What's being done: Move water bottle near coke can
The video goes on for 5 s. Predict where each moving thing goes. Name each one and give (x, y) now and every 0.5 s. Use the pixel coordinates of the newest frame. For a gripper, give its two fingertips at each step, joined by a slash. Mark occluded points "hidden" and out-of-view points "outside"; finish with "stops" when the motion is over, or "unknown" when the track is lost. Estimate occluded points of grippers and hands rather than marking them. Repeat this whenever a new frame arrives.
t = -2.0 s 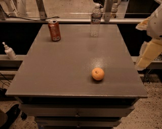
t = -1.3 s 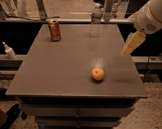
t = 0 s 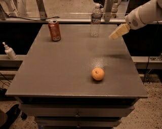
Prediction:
clear water bottle: (96, 21) (96, 21) (96, 21) (96, 21) (96, 21) (96, 21) (96, 21) (92, 20) (91, 19) (89, 18) (85, 18)
robot gripper: (110, 38)/(125, 17) (109, 38)/(124, 17) (106, 37)/(122, 18) (102, 36)/(118, 19) (95, 33)/(112, 18) (90, 29)/(105, 17) (86, 27)/(99, 17) (86, 23)/(90, 18) (86, 22)/(88, 18) (84, 21)/(87, 18) (79, 21)/(82, 18)

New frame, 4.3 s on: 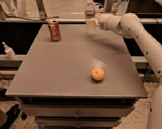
clear water bottle: (90, 18) (86, 18) (78, 18) (69, 19) (63, 22) (59, 25) (58, 27) stops
robot gripper: (86, 21)/(88, 18) (81, 21)/(84, 18) (73, 22)/(76, 18) (64, 23)/(67, 19) (58, 26)/(61, 22) (54, 29)/(57, 24) (53, 30)/(56, 26) (52, 31)/(56, 27) (52, 32)/(57, 26) (51, 37)/(64, 24) (55, 39)/(71, 23)

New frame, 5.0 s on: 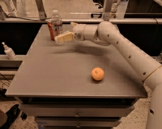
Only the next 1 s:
robot gripper: (55, 39)/(71, 23) (69, 41)/(85, 24) (84, 41)/(100, 24)

